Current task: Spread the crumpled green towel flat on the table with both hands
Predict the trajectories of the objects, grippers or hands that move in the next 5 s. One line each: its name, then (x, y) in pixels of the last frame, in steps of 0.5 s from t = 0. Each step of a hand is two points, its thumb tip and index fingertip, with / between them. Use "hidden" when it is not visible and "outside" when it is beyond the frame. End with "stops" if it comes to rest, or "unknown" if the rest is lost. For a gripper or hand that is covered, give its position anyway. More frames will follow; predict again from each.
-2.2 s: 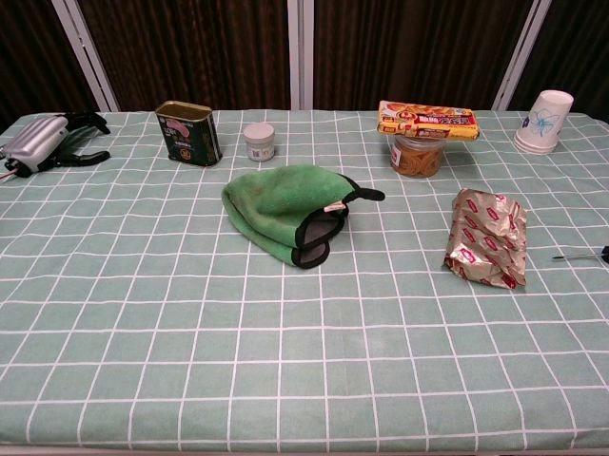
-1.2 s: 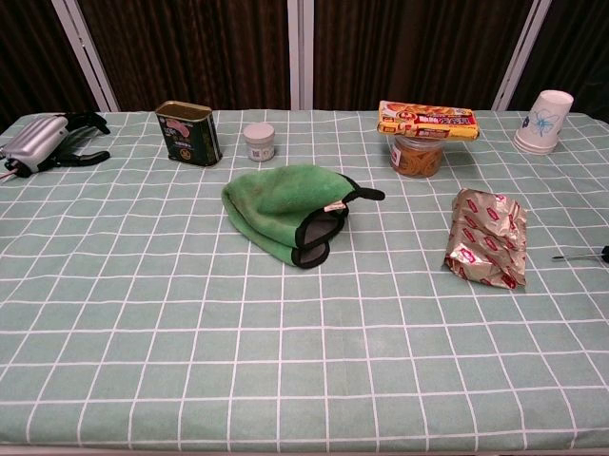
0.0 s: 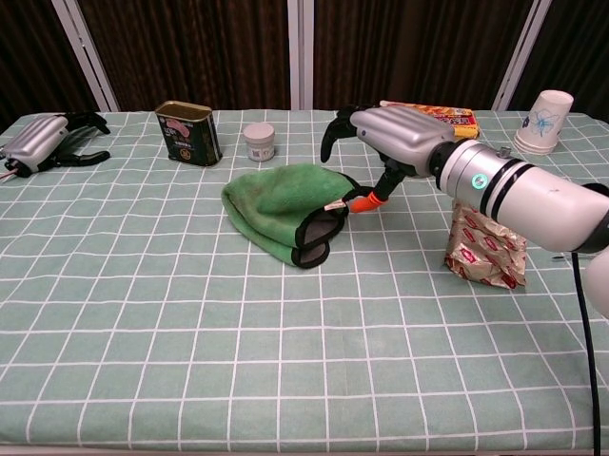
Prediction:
green towel with black trim: (288, 211) (286, 208) (285, 207) (284, 190) (289, 130) (278, 124) (250, 135) (214, 143) (201, 142) (194, 141) (186, 134)
left robot hand: outside outside outside outside (23, 138)/(51, 51) (44, 152)/(68, 81) (80, 154)/(96, 118) (129, 147)/(136, 144) (164, 163)/(161, 158) (177, 169)/(169, 161) (183, 179)/(172, 167)
right robot hand: (351, 207)/(324, 161) (338, 187)/(325, 169) (333, 170)/(323, 162) (310, 118)/(298, 109) outside outside (217, 13)/(207, 6) (161, 20)/(154, 12) (145, 13)/(139, 7) (133, 13)/(127, 6) (129, 9)/(123, 4)

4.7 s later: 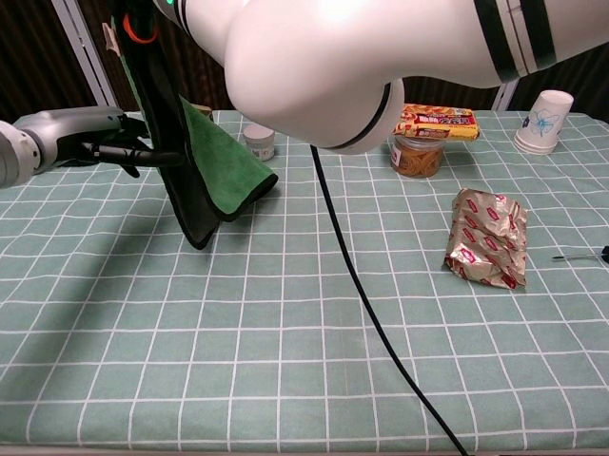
green towel with black trim: (191, 142) (182, 128) (177, 122) (174, 123) (174, 124) (174, 111) (180, 86) (188, 132) (193, 205) (200, 249) (214, 271)
left robot hand: (182, 159)/(171, 152) (184, 193)/(172, 177) (175, 213)/(164, 187) (153, 211)/(142, 190) (112, 198)/(110, 180) (57, 151)/(59, 134) (57, 91)/(60, 74) (66, 136)/(94, 106) (88, 228)/(126, 183) (106, 271)/(136, 219) (100, 266)/(128, 213)
right robot hand: (127, 19)/(121, 9) (130, 2)/(125, 0) (140, 0)/(133, 0) (149, 1)/(143, 0) (166, 0)/(157, 0) outside outside (287, 119)/(282, 104) (295, 161)/(285, 149) (314, 227)/(300, 216) (346, 285)/(325, 256)

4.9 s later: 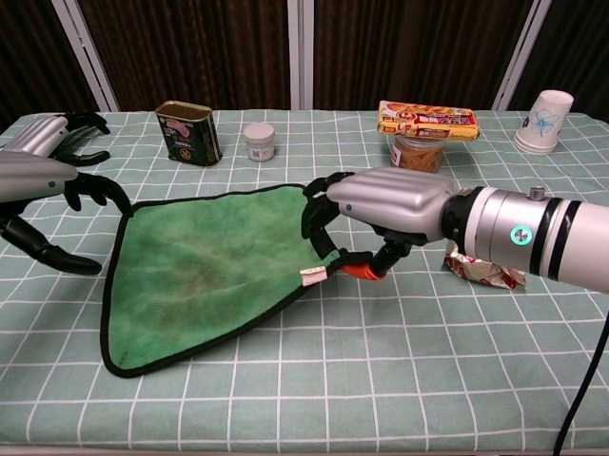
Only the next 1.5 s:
green towel with black trim: (211, 269) (224, 279) stops
left robot hand: (100, 269)/(129, 215) (98, 253)/(124, 204) outside outside
right robot hand: (343, 267)/(330, 256) (360, 357)/(304, 253) outside outside

